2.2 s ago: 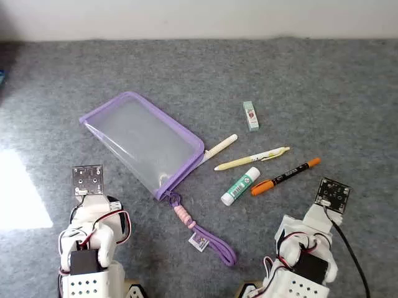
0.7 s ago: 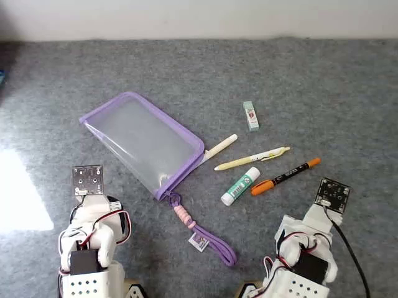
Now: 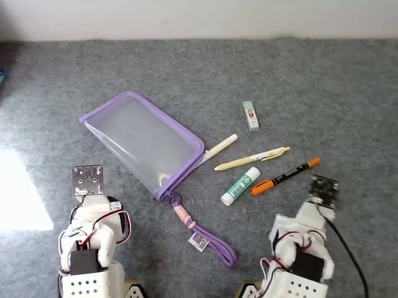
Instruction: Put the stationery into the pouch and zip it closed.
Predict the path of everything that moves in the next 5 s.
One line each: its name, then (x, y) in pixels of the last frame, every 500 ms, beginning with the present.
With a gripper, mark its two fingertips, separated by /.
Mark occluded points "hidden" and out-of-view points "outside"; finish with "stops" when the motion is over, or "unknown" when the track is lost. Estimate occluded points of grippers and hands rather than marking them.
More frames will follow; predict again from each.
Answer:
right gripper: (287, 225)/(291, 227) (261, 222)/(265, 222) (251, 211)/(257, 209) (249, 195)/(257, 193) (247, 182)/(259, 178) (210, 196)/(226, 185) (187, 210)/(206, 195) (178, 219)/(197, 203) (178, 220)/(193, 208) (177, 213)/(185, 206) (170, 201)/(177, 194)

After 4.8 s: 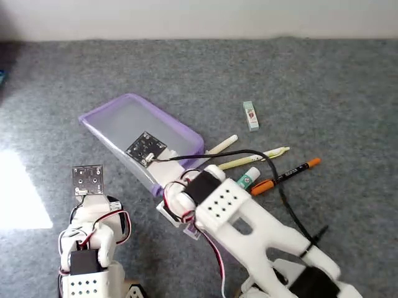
purple mesh zipper pouch: (144, 142) (143, 140) (143, 139) (142, 138) (141, 137) (148, 138) (173, 142) (163, 144) (144, 146) (159, 141) (163, 141)
left gripper: (108, 207)/(113, 207) (108, 207)/(113, 207) (120, 206)/(124, 207) (121, 193)/(137, 195) (121, 177)/(149, 179) (124, 171)/(149, 176) (123, 169)/(132, 171) (110, 173)/(115, 173) (95, 178)/(99, 177) (105, 170)/(126, 172) (110, 166)/(140, 170)
right gripper: (173, 204)/(180, 197) (165, 196)/(173, 189) (165, 195)/(172, 188) (163, 192)/(171, 185) (161, 188)/(168, 181) (164, 190)/(172, 183) (171, 195)/(178, 188) (192, 182)/(198, 174) (216, 163)/(222, 155) (220, 160)/(226, 152) (222, 162)/(228, 153)

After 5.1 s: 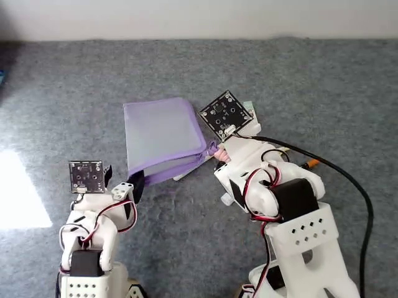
purple mesh zipper pouch: (164, 141) (153, 147) (142, 153) (132, 166) (137, 168) (139, 168) stops
orange and black marker: (285, 177) (285, 177) (285, 177) (285, 177) (285, 177) (285, 177) (285, 177) (285, 177) (284, 176) (288, 170) (288, 160)
left gripper: (111, 165)/(142, 170) (106, 167)/(125, 171) (101, 169)/(107, 173) (91, 186)/(97, 193) (94, 179)/(100, 181) (98, 180)/(103, 180) stops
right gripper: (222, 162)/(229, 154) (218, 160)/(225, 153) (214, 158)/(221, 152) (215, 165)/(223, 158) (227, 170)/(257, 154) (248, 172)/(280, 161) (271, 173)/(299, 171) (279, 172)/(299, 172) (282, 171)/(294, 172) (287, 160)/(295, 162) (285, 147)/(295, 148)

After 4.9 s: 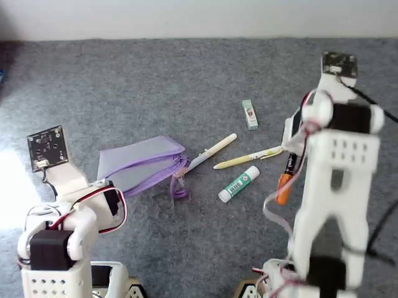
purple mesh zipper pouch: (139, 165) (139, 166) (139, 166) (141, 157) stops
orange and black marker: (292, 161) (269, 158) (249, 153) (226, 129) (156, 137) (143, 151) (130, 165) (120, 176) stops
left gripper: (100, 179)/(106, 179) (97, 178)/(103, 177) (98, 174)/(104, 174) (101, 163)/(106, 163) stops
right gripper: (290, 147)/(300, 148) (265, 150)/(277, 148) (242, 150)/(257, 146) (219, 126)/(233, 122) (153, 135)/(165, 125) (154, 137)/(171, 121) (156, 139)/(176, 118) (167, 141)/(192, 118) (220, 146)/(246, 136) (252, 147)/(278, 148) (255, 147)/(277, 152)

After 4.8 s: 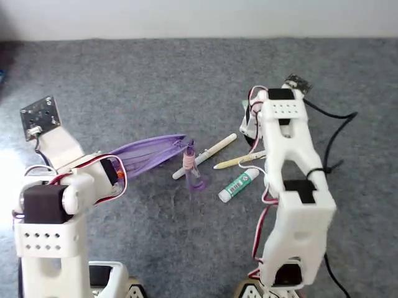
yellow click pen: (251, 157) (251, 157) (259, 163) (275, 140) (261, 139) (240, 144) (206, 133) (168, 119) (156, 127) (171, 145) (173, 147)
right gripper: (252, 146)/(277, 150) (259, 149)/(275, 156) (271, 151)/(278, 156) (286, 121)/(295, 128) (268, 120)/(281, 122) (241, 125)/(259, 122) (203, 118)/(224, 111) (161, 108)/(181, 98) (150, 112)/(171, 101) (168, 127)/(194, 113) (157, 134)/(163, 131)

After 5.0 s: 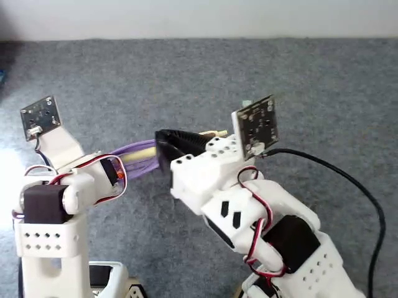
yellow click pen: (173, 147) (173, 147) (162, 152) (134, 166) (123, 171) (123, 171) (123, 171) (123, 171) (123, 171) (123, 171) hidden
green and white glue stick: hidden hidden (242, 188) (242, 188) (242, 188) (242, 188) (242, 188) (241, 186) (249, 173) (206, 161) (150, 154)
right gripper: (157, 134)/(163, 131) (223, 127)/(229, 124) (248, 123)/(254, 120) (214, 122)/(217, 119) (221, 131)/(234, 129) (242, 149)/(265, 149) (239, 167)/(263, 175) (243, 172)/(257, 180) (251, 157)/(263, 161) (200, 140)/(218, 132) (134, 141)/(151, 124)

